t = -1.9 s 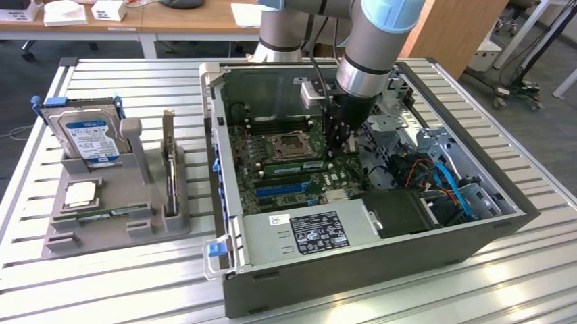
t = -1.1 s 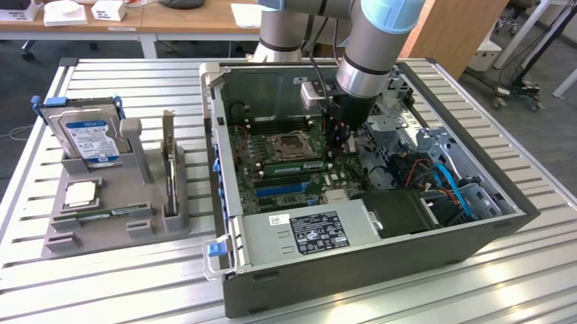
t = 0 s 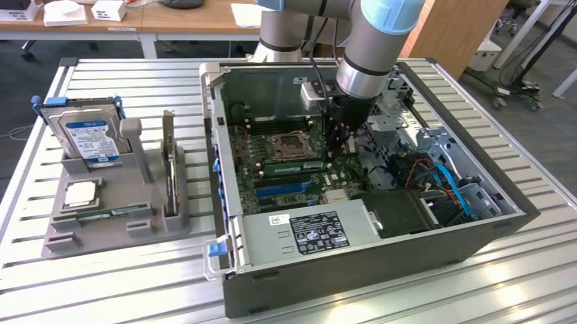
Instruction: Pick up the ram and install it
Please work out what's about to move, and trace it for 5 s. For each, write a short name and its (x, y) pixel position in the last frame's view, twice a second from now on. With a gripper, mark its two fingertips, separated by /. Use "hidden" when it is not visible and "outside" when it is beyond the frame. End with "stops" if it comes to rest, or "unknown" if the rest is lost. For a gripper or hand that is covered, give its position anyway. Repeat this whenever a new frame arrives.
black robot gripper: (327, 162)/(326, 158) (328, 160)/(327, 157) (329, 159)/(328, 155) (329, 157)/(328, 154) (330, 156)/(329, 152) (330, 155)/(329, 151) (326, 155)/(325, 152) (320, 156)/(319, 152) (310, 157)/(309, 153) (300, 158)/(300, 154) (292, 159)/(291, 155)

